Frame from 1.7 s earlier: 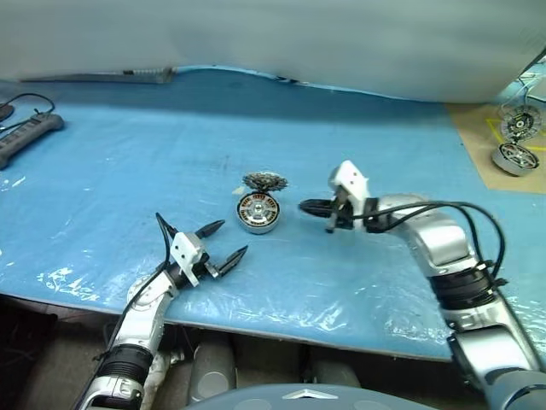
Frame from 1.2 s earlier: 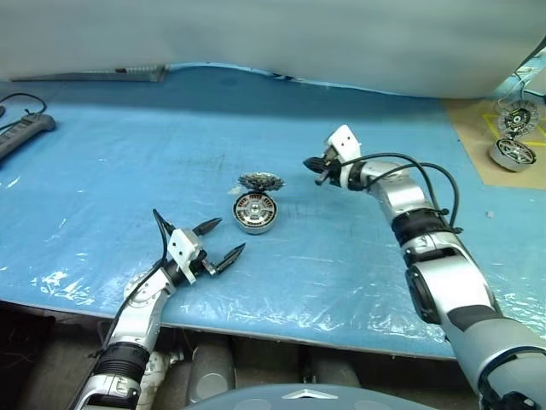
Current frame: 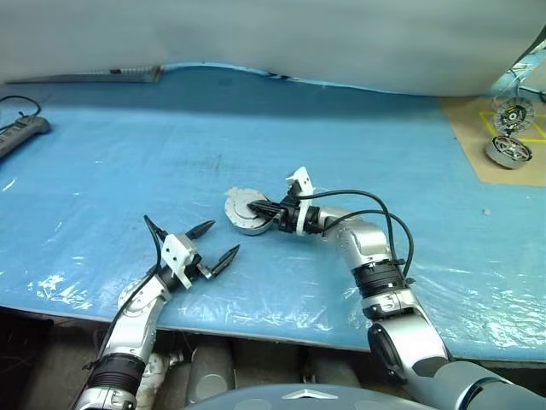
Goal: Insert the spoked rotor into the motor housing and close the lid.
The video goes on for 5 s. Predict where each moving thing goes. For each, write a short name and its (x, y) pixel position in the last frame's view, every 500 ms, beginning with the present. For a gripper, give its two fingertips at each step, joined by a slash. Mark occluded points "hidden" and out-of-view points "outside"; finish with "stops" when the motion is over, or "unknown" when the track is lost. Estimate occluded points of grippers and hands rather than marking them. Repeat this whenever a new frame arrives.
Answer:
round metal motor housing: (251, 214) (251, 215) (251, 215) (251, 214) (251, 214) (255, 213) (259, 208) stops
round metal motor lid: (247, 208) (248, 208) (249, 208) (248, 208) (250, 208) (254, 207) (259, 203) stops
left gripper: (215, 221)/(241, 244) (215, 219)/(241, 243) (216, 218)/(241, 242) (216, 218)/(241, 242) (218, 217)/(241, 241) (217, 215)/(241, 240) (217, 215)/(240, 240) (216, 216)/(239, 240) (215, 216)/(239, 240) (216, 195)/(243, 214) (223, 183)/(248, 192)
right gripper: (247, 204)/(251, 203) (239, 205)/(255, 193) (232, 208)/(257, 186) (229, 216)/(254, 192) (233, 215)/(256, 192) (242, 212)/(261, 192) (247, 208)/(265, 189) stops

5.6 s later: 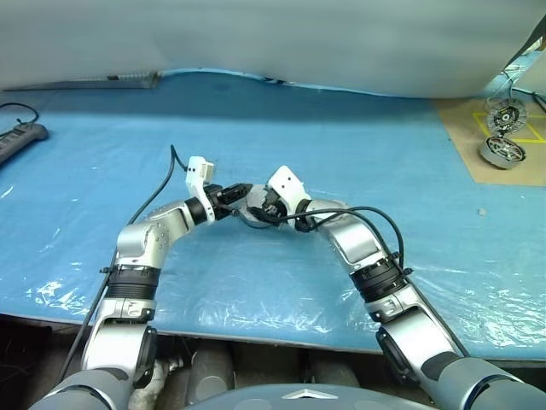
round metal motor housing: (258, 208) (256, 208) (258, 208) (260, 208) (266, 208) (270, 208) (274, 208) (273, 208) (271, 207) (279, 196) (264, 189)
round metal motor lid: (258, 203) (257, 202) (259, 203) (261, 203) (266, 203) (270, 203) (274, 203) (273, 202) (271, 201) (279, 190) (264, 184)
left gripper: (240, 195)/(253, 184) (237, 196)/(246, 185) (239, 198)/(247, 188) (241, 200)/(249, 191) (246, 206)/(254, 199) (249, 208)/(257, 201) (253, 208)/(260, 200) (251, 208)/(259, 200) (245, 202)/(253, 193) (226, 185)/(235, 166) (232, 186)/(238, 163)
right gripper: (247, 208)/(264, 189) (246, 208)/(262, 189) (247, 208)/(264, 189) (249, 208)/(265, 189) (246, 211)/(269, 187) (268, 202)/(291, 195) (273, 198)/(288, 210) (279, 201)/(287, 214) (283, 204)/(287, 216) (290, 196)/(292, 208) (276, 191)/(278, 203)

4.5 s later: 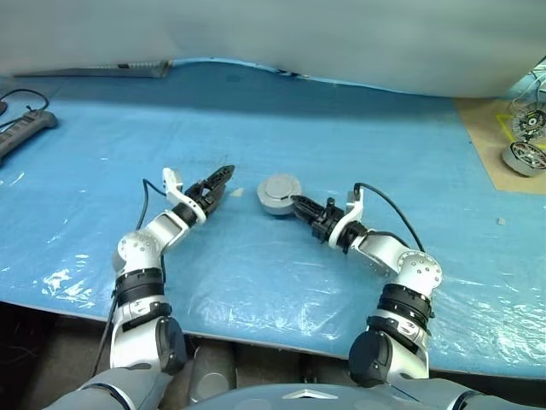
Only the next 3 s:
round metal motor housing: (279, 196) (264, 189) (249, 184) (249, 182) (248, 177) (255, 168) (261, 173)
round metal motor lid: (279, 190) (264, 184) (249, 182) (248, 179) (247, 173) (255, 164) (261, 169)
left gripper: (226, 185)/(235, 166) (232, 186)/(238, 163) (238, 186)/(243, 160) (243, 186)/(248, 163) (247, 183)/(253, 163) (254, 173)/(260, 155) (261, 178)/(268, 161)
right gripper: (290, 196)/(292, 208) (276, 191)/(278, 203) (262, 189)/(264, 201) (275, 188)/(278, 198) (284, 191)/(296, 196) (293, 206)/(324, 192) (288, 214)/(319, 197)

